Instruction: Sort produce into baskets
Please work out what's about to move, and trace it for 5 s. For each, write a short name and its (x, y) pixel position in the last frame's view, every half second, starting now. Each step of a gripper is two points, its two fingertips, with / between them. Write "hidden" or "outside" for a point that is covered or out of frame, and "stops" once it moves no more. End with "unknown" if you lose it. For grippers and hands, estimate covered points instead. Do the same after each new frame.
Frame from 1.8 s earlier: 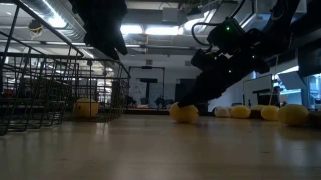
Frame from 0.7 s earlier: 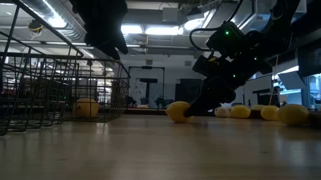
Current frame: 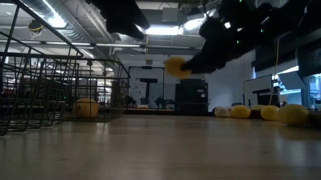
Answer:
yellow lemon: (178, 67) (176, 51) (175, 43) (175, 40) (175, 39) (171, 36) (151, 28) (124, 39) (101, 49) (85, 60) (75, 76)
robot's left gripper: (145, 38)/(149, 28) (162, 42)/(167, 35) (167, 46)/(173, 38) (171, 42)/(178, 33) (172, 41)/(177, 34) (171, 38)/(176, 31) (149, 25)/(153, 18) (118, 36)/(122, 30) (96, 51)/(103, 49) (82, 56)/(90, 55) (68, 77)/(78, 77)
robot's right gripper: (182, 66)/(182, 70) (181, 52)/(180, 58) (180, 43)/(178, 50) (179, 40)/(177, 48) (179, 40)/(177, 48) (180, 38)/(176, 51) (181, 40)/(177, 53) stops

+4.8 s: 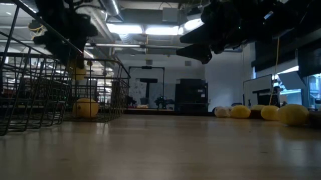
yellow lemon: (76, 69) (72, 85) (68, 102) (68, 102) (68, 102) (66, 105) (63, 108) stops
robot's left gripper: (72, 69)/(81, 69) (65, 88)/(76, 88) (67, 100)/(78, 99) (68, 100)/(78, 100) (69, 99)/(78, 100) (66, 99)/(80, 100) (67, 99)/(81, 98) (76, 89)/(88, 87) (89, 75)/(100, 67) stops
robot's right gripper: (181, 41)/(177, 54) (181, 41)/(177, 54) (180, 41)/(177, 53) (181, 41)/(177, 54) (181, 41)/(177, 54) (181, 41)/(177, 54) (180, 45)/(178, 56) (196, 66)/(197, 71) (236, 74)/(239, 78) (272, 88)/(278, 90) (288, 105)/(294, 106)

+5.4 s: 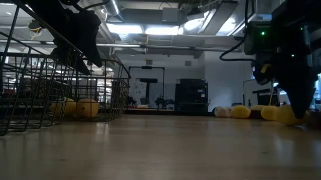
yellow lemon: (292, 115) (271, 112) (249, 108) (227, 88) (208, 55) (206, 46) (204, 42) (205, 42) (205, 41) (192, 38) (158, 33)
robot's left gripper: (90, 75)/(101, 67) (90, 74)/(101, 67) (95, 69)/(105, 61) (115, 46)/(122, 31) (136, 41)/(143, 22) (161, 45)/(168, 24) (184, 38)/(193, 17) (198, 48)/(209, 29) (202, 43)/(207, 32) (197, 43)/(203, 32) (155, 23)/(159, 12)
robot's right gripper: (298, 117)/(301, 116) (282, 117)/(283, 116) (252, 108)/(252, 110) (228, 88)/(227, 92) (209, 57)/(206, 63) (207, 47)/(203, 55) (206, 44)/(202, 52) (207, 44)/(202, 52) (206, 42)/(201, 51) (207, 38)/(199, 53) (209, 41)/(200, 56)

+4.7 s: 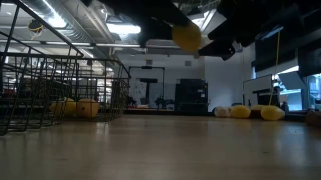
yellow lemon: (187, 37) (139, 31) (111, 46) (105, 71) (100, 89) (94, 99) (91, 103) (87, 108) stops
robot's left gripper: (184, 37)/(188, 25) (135, 23)/(138, 14) (109, 44)/(115, 41) (105, 70)/(112, 68) (98, 86)/(106, 84) (89, 95)/(97, 94) (87, 96)/(98, 95) (104, 68)/(113, 62) (117, 55)/(123, 50) stops
robot's right gripper: (208, 39)/(200, 55) (210, 41)/(201, 56) (209, 41)/(201, 56) (209, 41)/(200, 56) (209, 41)/(200, 56) (207, 43)/(200, 57) (206, 53)/(199, 65) (206, 59)/(203, 66) (207, 72)/(210, 69) (217, 79)/(223, 76) (222, 90)/(226, 87)

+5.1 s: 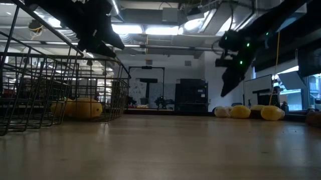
white garlic bulb: (222, 112) (222, 112) (214, 110) (207, 109) (200, 107) (178, 91) (163, 70) (155, 54) (151, 43) (148, 38) (147, 38)
robot's left gripper: (116, 56)/(124, 49) (117, 57)/(124, 50) (117, 57)/(124, 50) (117, 56)/(125, 48) (125, 49)/(132, 40) (136, 55)/(144, 44) (143, 54)/(152, 41) (144, 52)/(152, 39) (144, 52)/(152, 38) (147, 45)/(155, 30) (150, 42)/(154, 33)
robot's right gripper: (222, 96)/(226, 93) (219, 110)/(223, 107) (220, 115)/(222, 112) (214, 114)/(216, 113) (199, 108)/(200, 109) (176, 93)/(175, 93) (163, 76)/(163, 73) (154, 57)/(156, 54) (151, 50)/(152, 47) (147, 42)/(149, 40) (147, 42)/(149, 40)

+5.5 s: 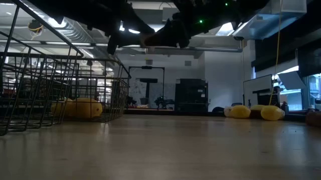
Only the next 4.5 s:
white garlic bulb: (147, 39) (147, 39) (143, 34) (136, 39) (120, 50) (107, 63) (94, 76) (87, 89) (86, 98) (86, 100)
robot's left gripper: (150, 42)/(153, 34) (149, 40)/(153, 32) (145, 36)/(148, 28) (137, 41)/(142, 35) (122, 51)/(127, 49) (105, 63)/(111, 62) (93, 75)/(99, 75) (87, 91)/(94, 91) (86, 96)/(93, 97) (85, 96)/(95, 97)
robot's right gripper: (147, 42)/(149, 39) (164, 54)/(167, 47) (191, 85)/(190, 82) (207, 106)/(207, 103) (206, 108)/(206, 106) (205, 108)/(206, 106) (204, 107)/(204, 105) stops

